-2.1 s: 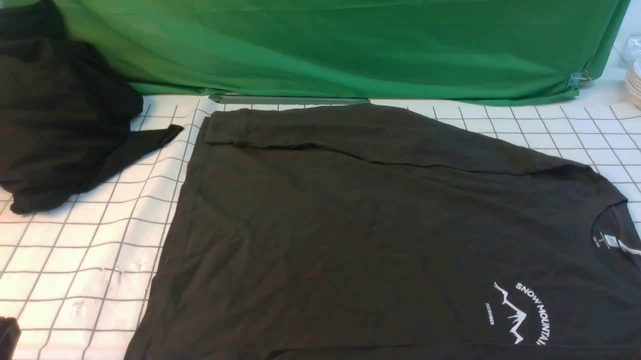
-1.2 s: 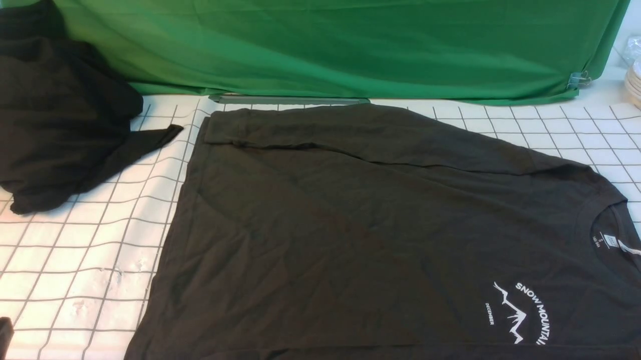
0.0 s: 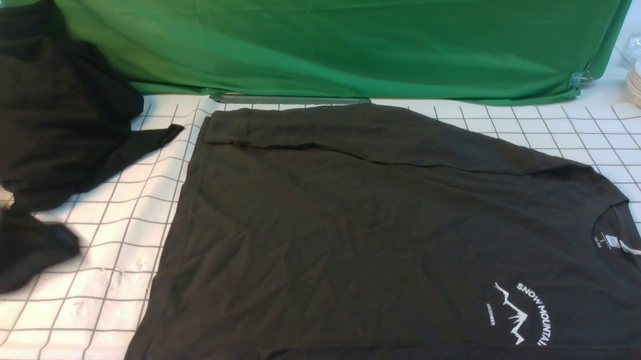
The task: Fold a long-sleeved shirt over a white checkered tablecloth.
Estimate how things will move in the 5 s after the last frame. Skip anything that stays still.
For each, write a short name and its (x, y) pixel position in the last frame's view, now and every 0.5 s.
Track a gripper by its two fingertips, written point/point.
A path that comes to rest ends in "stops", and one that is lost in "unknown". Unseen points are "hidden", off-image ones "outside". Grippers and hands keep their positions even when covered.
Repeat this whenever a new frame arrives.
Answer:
robot's left gripper: (64, 237)/(65, 237) outside outside outside (192, 254)/(194, 255) (213, 154)/(215, 155) (204, 166)/(220, 176) (205, 106)/(235, 106) (208, 128)/(232, 125) (212, 133)/(229, 131) (213, 98)/(215, 98)
robot's right gripper: outside (583, 297)/(584, 297) (479, 304)/(479, 304) (474, 302)/(475, 302) (473, 298)/(473, 297) (466, 271)/(467, 270) (467, 276)/(469, 274) (467, 277)/(469, 275) (469, 289)/(472, 287) (470, 290)/(472, 288) (491, 271)/(494, 269)

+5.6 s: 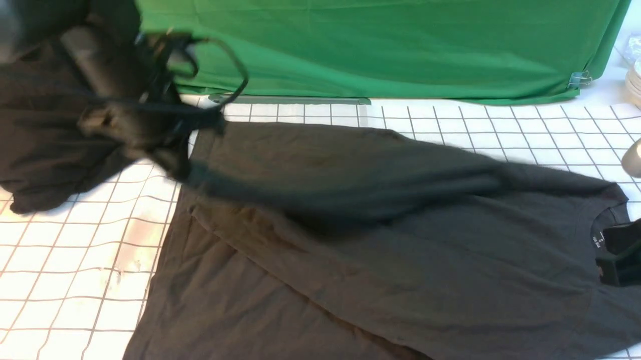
dark long-sleeved shirt: (374, 255) (373, 257) (373, 257) (373, 257) (372, 257) (370, 258) (368, 260) (365, 249) (369, 230) (374, 210) (377, 202)
robot's left gripper: (178, 168)/(182, 169) (171, 237)/(182, 236) (113, 314)/(147, 318) outside outside outside outside outside (137, 134)/(139, 134) (179, 124)/(181, 124) (169, 117)/(183, 117)
robot's right gripper: (615, 238)/(616, 238) (611, 240)/(612, 240) (598, 223)/(598, 223) (576, 236)/(577, 236) (552, 307)/(552, 307) outside outside outside (506, 165)/(508, 164) (442, 151)/(443, 150) (429, 146)/(453, 133)

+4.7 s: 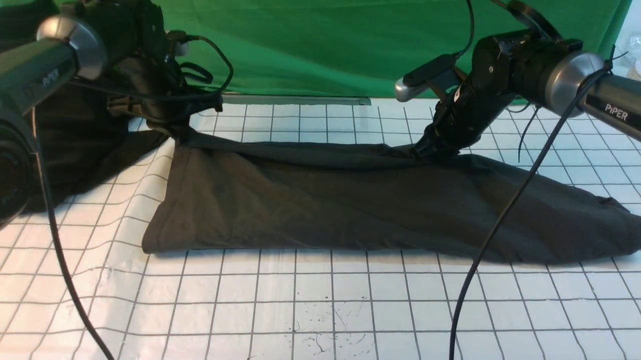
dark long-sleeved shirt: (377, 202) (377, 202) (377, 202) (377, 202) (377, 202) (377, 202) (377, 202) (378, 202) (379, 202) (393, 203) (416, 206)
robot's left gripper: (182, 133)/(184, 133) (142, 90)/(170, 89) (232, 154)/(233, 154) (241, 155)/(241, 155) (231, 142)/(232, 142) (233, 210)/(234, 210) (225, 232)/(226, 232) (225, 232)/(225, 232) (214, 211)/(214, 211) (207, 193)/(207, 193) (176, 162)/(176, 162)
robot's right gripper: (431, 156)/(439, 151) (448, 108)/(470, 98) (389, 170)/(389, 170) (384, 140)/(384, 140) (493, 113)/(493, 113) (628, 175)/outside (577, 205)/(593, 208) (603, 180)/(606, 180) (610, 179)/outside (595, 230)/(620, 233) outside

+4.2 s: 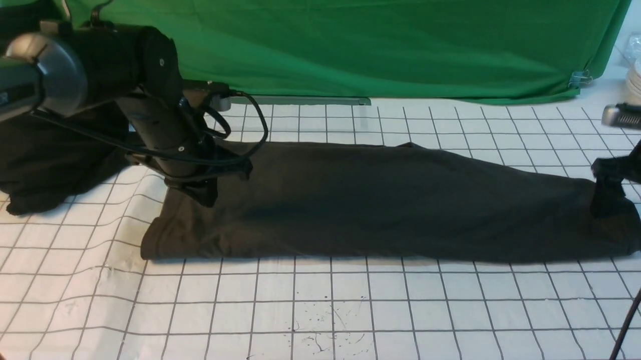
dark long-sleeved shirt: (379, 202) (402, 204) (413, 205) (375, 200) (338, 201) (335, 202) stops
robot's left gripper: (211, 198)/(212, 198) (199, 184)/(199, 184) (170, 150)/(170, 150) (180, 149)/(180, 149) (181, 149)/(181, 149) (182, 145)/(183, 145) (235, 162)/(235, 162) (240, 234)/(240, 234) (231, 192)/(231, 193) (69, 103)/(70, 103) (30, 290)/(31, 290)
robot's right gripper: (597, 211)/outside (615, 232)/(619, 232) outside (417, 111)/(420, 111) (266, 162)/(269, 162) (211, 174)/(246, 179) (362, 113)/(363, 113) (434, 242)/(435, 242) (483, 204)/(483, 204) outside outside

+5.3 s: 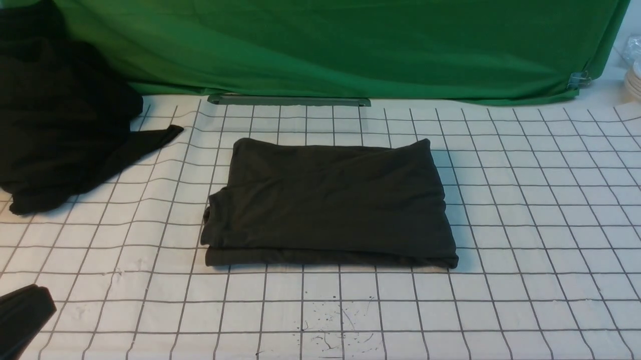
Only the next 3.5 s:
robot's left gripper: (37, 298)/(38, 298) (19, 276)/(20, 276) (11, 328)/(12, 328) stops

